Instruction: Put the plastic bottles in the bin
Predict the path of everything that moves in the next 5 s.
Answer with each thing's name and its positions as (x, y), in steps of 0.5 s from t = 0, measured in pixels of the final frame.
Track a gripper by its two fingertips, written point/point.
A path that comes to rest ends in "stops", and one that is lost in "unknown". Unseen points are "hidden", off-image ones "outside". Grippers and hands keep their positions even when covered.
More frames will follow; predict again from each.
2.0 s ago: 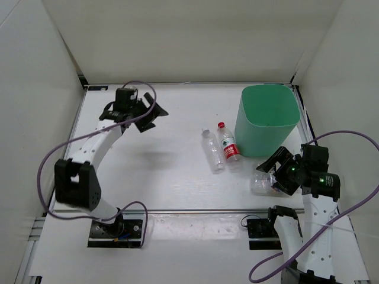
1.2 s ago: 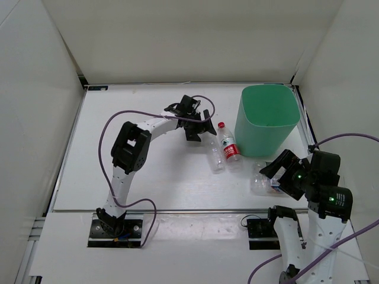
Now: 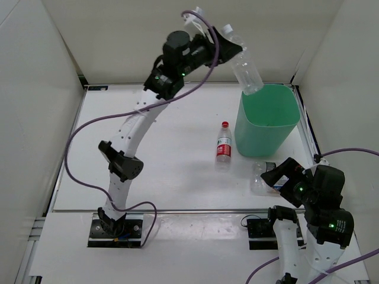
clear unlabeled bottle with white cap: (244, 61) (267, 117) (271, 121) (264, 128) (264, 128) (264, 128) (264, 128) (264, 128) (264, 128) hidden hidden
bottle with red label and red cap: (224, 146) (219, 145) (213, 146) (209, 146) (210, 147) (211, 137) (232, 99) (266, 74) (264, 114) (264, 120) (264, 120)
robot's left gripper: (231, 51)/(240, 48) (247, 89)/(265, 89) (189, 100)/(203, 93) (197, 136)/(210, 128) (201, 138)/(214, 131) (210, 145)/(217, 142) (216, 51)/(225, 47) (262, 75)/(274, 75) (241, 78)/(259, 80) (165, 108)/(184, 108) (152, 125)/(172, 123)
robot's right gripper: (263, 174)/(280, 188) (264, 172)/(281, 186) (262, 174)/(279, 188) (262, 174)/(279, 188) (263, 175)/(281, 189) (263, 176)/(281, 189) (259, 176)/(276, 189) (260, 171)/(277, 183) (265, 167)/(282, 182) (265, 170)/(272, 193) (262, 172)/(266, 193)

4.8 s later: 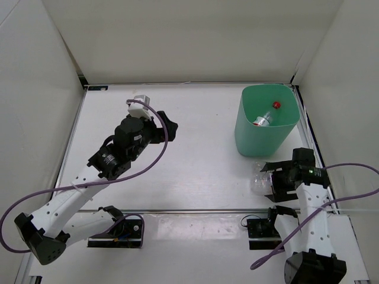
bottle with blue-white label and white cap: (272, 186) (272, 187) (278, 174) (291, 147) (286, 107) (272, 109) (265, 113) stops
small bottle with black label and black cap: (271, 169) (271, 169) (271, 169) (271, 169) (271, 169) (271, 169) (271, 169) (271, 169) (269, 171) (269, 159) (273, 109)
robot's left gripper: (156, 125)/(176, 124) (149, 126)/(169, 124) (149, 128)/(169, 127) (152, 127)/(172, 126) (154, 132)/(174, 131) (154, 132)/(174, 131) (154, 133)/(173, 132) (152, 138)/(171, 138) stops
robot's right gripper: (263, 172)/(267, 195) (263, 172)/(267, 193) (263, 181)/(266, 196) (284, 140)/(285, 158) (275, 101)/(281, 117) (291, 114)/(300, 137) (278, 160)/(280, 182) (271, 158)/(272, 179) (266, 165)/(268, 178) (266, 156)/(269, 168) (275, 94)/(280, 108)

